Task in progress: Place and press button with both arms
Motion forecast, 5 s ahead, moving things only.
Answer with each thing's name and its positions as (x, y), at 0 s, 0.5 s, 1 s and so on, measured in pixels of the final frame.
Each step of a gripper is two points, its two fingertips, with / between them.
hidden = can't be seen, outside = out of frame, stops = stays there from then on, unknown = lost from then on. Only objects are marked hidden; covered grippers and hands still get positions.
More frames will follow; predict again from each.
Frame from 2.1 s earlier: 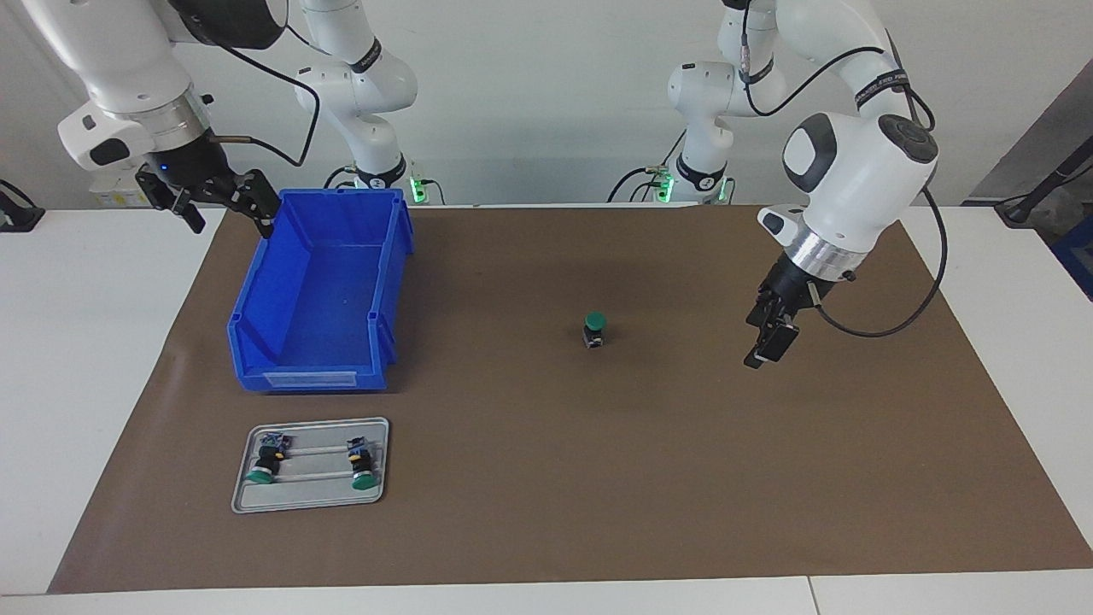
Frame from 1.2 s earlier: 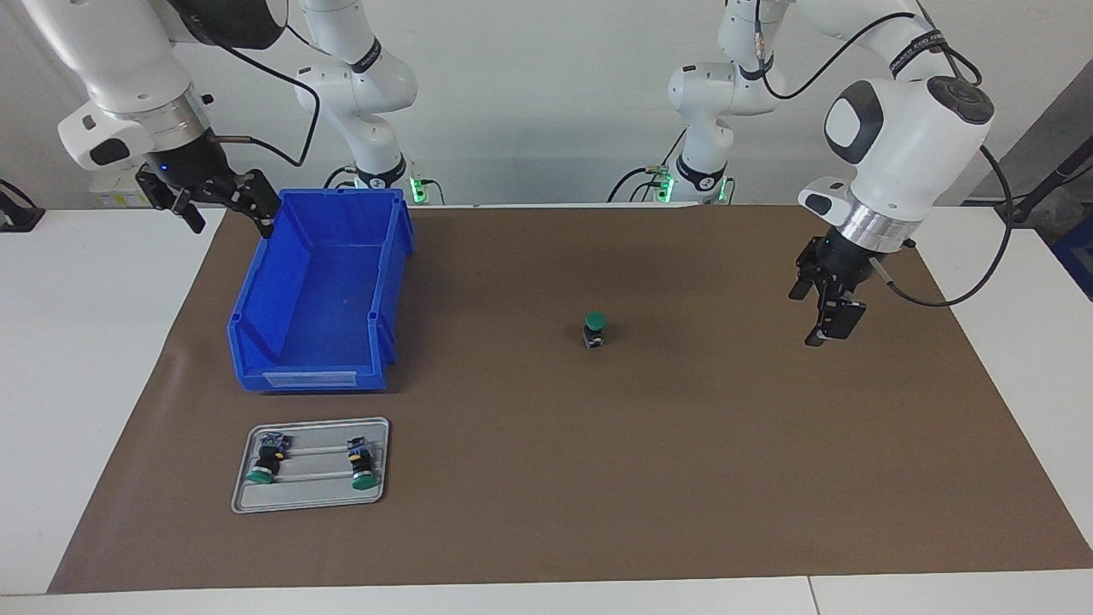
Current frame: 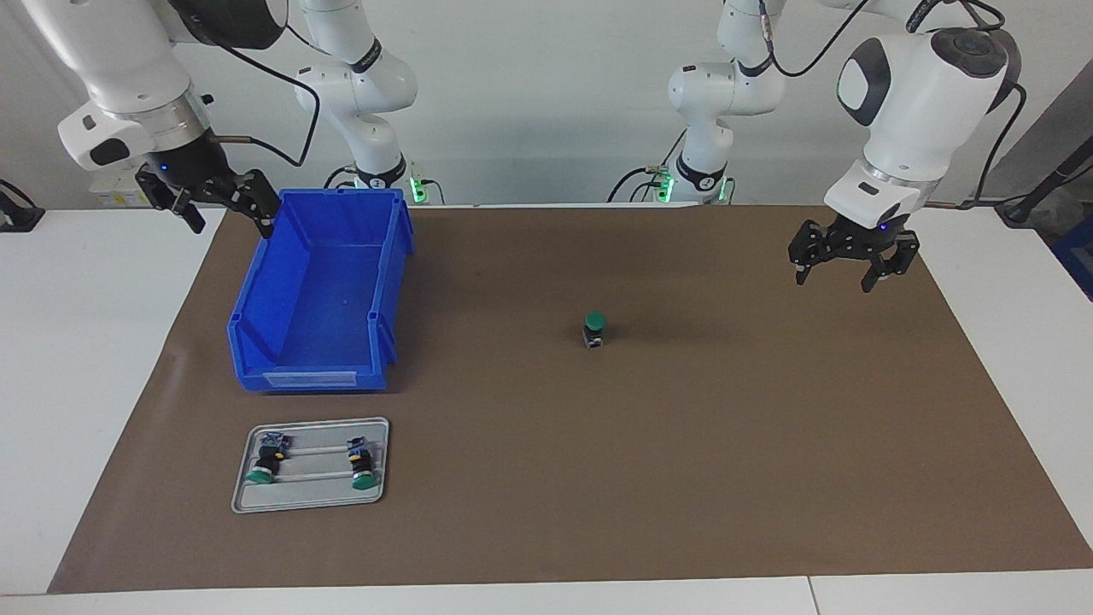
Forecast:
robot's left gripper: (800, 281)/(861, 287) (790, 255)/(845, 251) (738, 258)/(790, 254) (650, 309)/(659, 308) (613, 331)/(614, 331) (599, 327)/(600, 327) (600, 332)/(600, 331) (605, 324)/(605, 324) (675, 314)/(683, 313) (818, 292)/(828, 291) (826, 245)/(873, 242)
robot's right gripper: (203, 229)/(267, 235) (203, 229)/(267, 235) (203, 229)/(267, 234) (203, 229)/(267, 235) (203, 229)/(267, 234) (203, 229)/(267, 235) (203, 229)/(267, 235) (203, 229)/(267, 235) (203, 229)/(267, 235) (203, 229)/(267, 235) (231, 233)/(296, 233)

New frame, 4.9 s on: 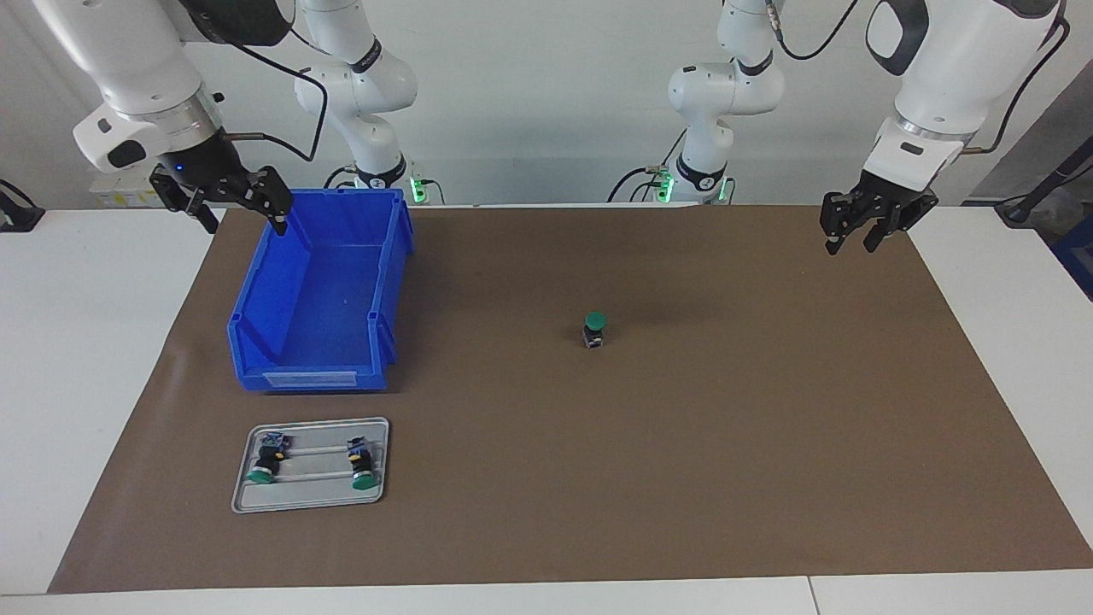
green push button: (594, 330) (594, 330) (594, 330) (594, 330) (594, 330) (594, 330) (586, 335) (571, 343) (455, 353) (327, 356) (288, 353)
robot's left gripper: (831, 250)/(864, 248) (815, 246)/(873, 243) stops
robot's right gripper: (218, 230)/(282, 232) (329, 250)/(392, 248) (514, 297)/(568, 292) (569, 316)/(616, 307) (571, 343)/(614, 331) (574, 341)/(614, 329) (583, 344)/(604, 337) (577, 353)/(593, 348) (457, 361)/(478, 359) (291, 368)/(314, 367) (287, 357)/(308, 356)

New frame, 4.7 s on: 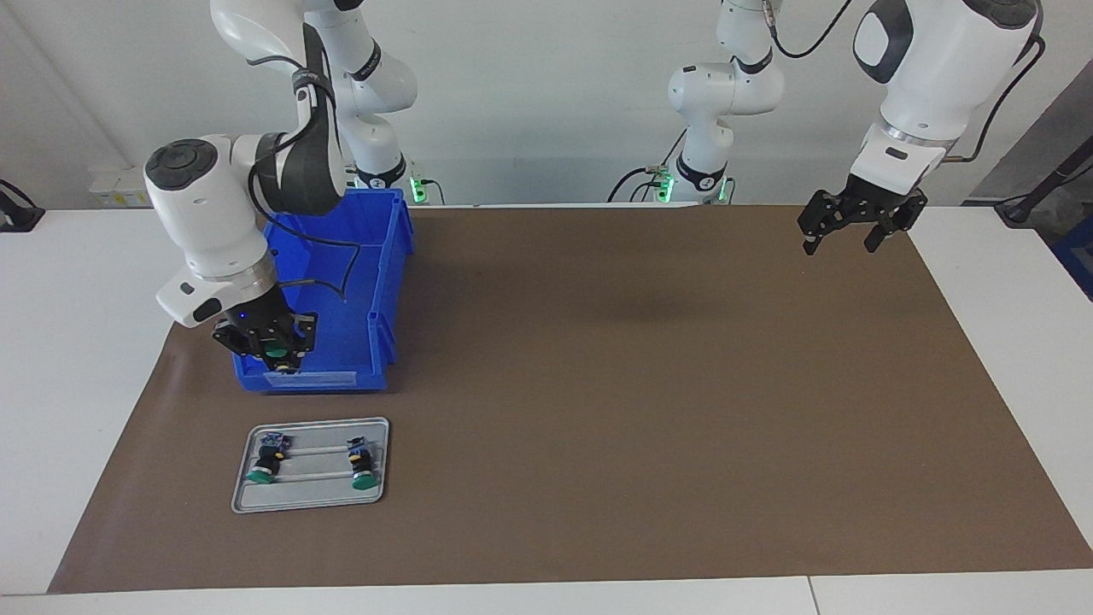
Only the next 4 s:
green push button: (278, 357) (295, 350) (312, 344) (327, 338) stops
robot's right gripper: (276, 366)/(298, 364) (303, 345)/(322, 344) (316, 337)/(334, 336) (309, 335)/(342, 333) (276, 327)/(329, 323) (229, 263)/(289, 265) (201, 222)/(265, 228) stops

